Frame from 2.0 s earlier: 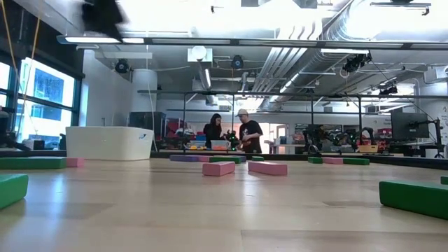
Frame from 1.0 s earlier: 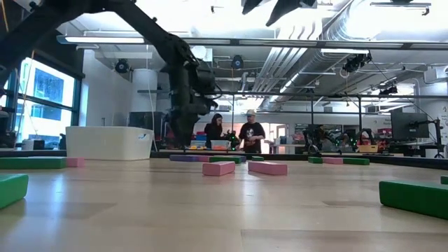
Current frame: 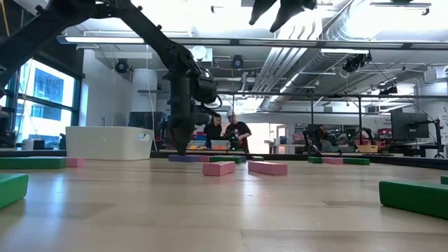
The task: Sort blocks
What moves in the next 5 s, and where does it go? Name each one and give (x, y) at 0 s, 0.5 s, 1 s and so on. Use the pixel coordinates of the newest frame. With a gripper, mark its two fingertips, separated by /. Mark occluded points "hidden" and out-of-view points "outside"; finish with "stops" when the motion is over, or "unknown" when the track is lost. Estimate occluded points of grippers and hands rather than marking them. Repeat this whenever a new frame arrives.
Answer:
purple block: (183, 158) (198, 163) (199, 164) (199, 164) (206, 164) (349, 162) (355, 162) (355, 162) (354, 162) (347, 162) (340, 163)
green block: (356, 161) (356, 161) (356, 161) (356, 161) (356, 161) (361, 161) (365, 161) stops
robot's left gripper: (180, 156)/(180, 156) (220, 154)/(220, 154) (205, 122)/(205, 122) (174, 154)/(174, 154) (195, 171)/(195, 171) (244, 132)/(244, 132) (220, 25)/(220, 25) (203, 16)/(203, 16) (202, 10)/(202, 10) stops
robot's right gripper: (256, 24)/(272, 31) (294, 26)/(306, 30) (310, 5)/(323, 12) (321, 35)/(337, 41) (317, 33)/(333, 41) (314, 38)/(332, 46) (344, 116)/(363, 116) (353, 146)/(354, 146) (350, 150)/(350, 150) (360, 156)/(360, 156) (349, 158)/(349, 158)

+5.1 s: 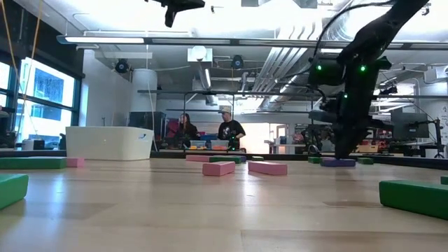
purple block: (338, 163) (354, 166) (367, 169) (367, 169) (370, 164) (384, 143) (430, 41) (414, 29) hidden hidden hidden
robot's left gripper: (205, 6)/(205, 6) outside outside outside outside outside outside outside outside outside outside
robot's right gripper: (343, 159)/(344, 159) (369, 167)/(369, 167) (352, 121)/(352, 121) (359, 132)/(381, 137) (358, 174)/(389, 176) (387, 157)/(388, 157) outside (424, 43)/(424, 43) (234, 41)/(234, 41) outside outside

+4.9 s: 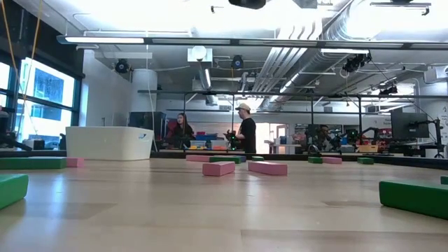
robot's left gripper: outside outside outside outside outside outside outside outside (186, 46)/(190, 30) (186, 97)/(192, 89) (189, 94)/(189, 94)
robot's right gripper: outside outside outside outside outside outside/(251, 8) outside/(246, 21) outside/(246, 16) (231, 39)/(244, 51) (233, 90)/(242, 96) (241, 137)/(241, 137)

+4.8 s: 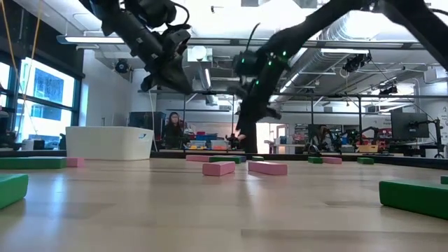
purple block: (235, 159) (235, 159) (235, 159) (248, 160) (271, 163) (268, 164) (266, 164) (266, 164) (266, 164) (268, 162) (241, 81)
green block: (258, 159) (258, 159) (258, 159) (265, 160) stops
robot's left gripper: (190, 93)/(191, 93) (189, 94)/(189, 94) (187, 95)/(187, 95) (185, 97)/(185, 97) (185, 97)/(185, 97) (186, 96)/(186, 96) (186, 96)/(186, 96) (189, 92)/(189, 92) (194, 87)/(194, 87) (200, 70)/(200, 70) (198, 36)/(198, 36)
robot's right gripper: (242, 128)/(243, 128) (243, 138)/(244, 138) (242, 154)/(242, 154) (262, 158)/(262, 158) (283, 160)/(283, 160) (277, 110)/(277, 110) (260, 113)/(262, 116) (269, 152)/(272, 150) (278, 169)/(284, 168) (279, 167)/(279, 167) (247, 82)/(247, 82)

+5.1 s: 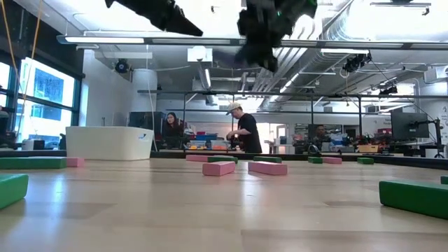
purple block: (234, 60) (234, 26) (233, 25) (234, 27) hidden hidden hidden hidden hidden hidden hidden
robot's left gripper: (203, 35)/(202, 35) (219, 14)/(212, 25) (233, 20)/(227, 31) (232, 28)/(231, 30) (191, 68)/(191, 68) (65, 40)/(64, 37) outside outside outside outside outside
robot's right gripper: (240, 65)/(240, 65) (243, 30)/(243, 30) (243, 31)/(243, 31) (242, 33)/(243, 37) (249, 30)/(252, 45) (225, 48)/(228, 61) (204, 14)/(207, 34) outside outside outside/(340, 0) outside

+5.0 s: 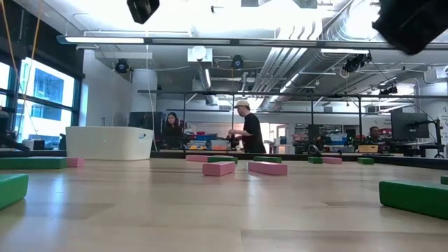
green block: (419, 199) (419, 199) (419, 199) (416, 200) (412, 201) (409, 202) (404, 203) (399, 204) stops
green block: (445, 181) (445, 181) hidden hidden hidden (408, 185) (412, 189) (416, 194) (419, 197) stops
robot's right gripper: outside outside outside outside (432, 192)/outside (370, 179)/(379, 182) (309, 124)/(314, 128) outside outside outside outside

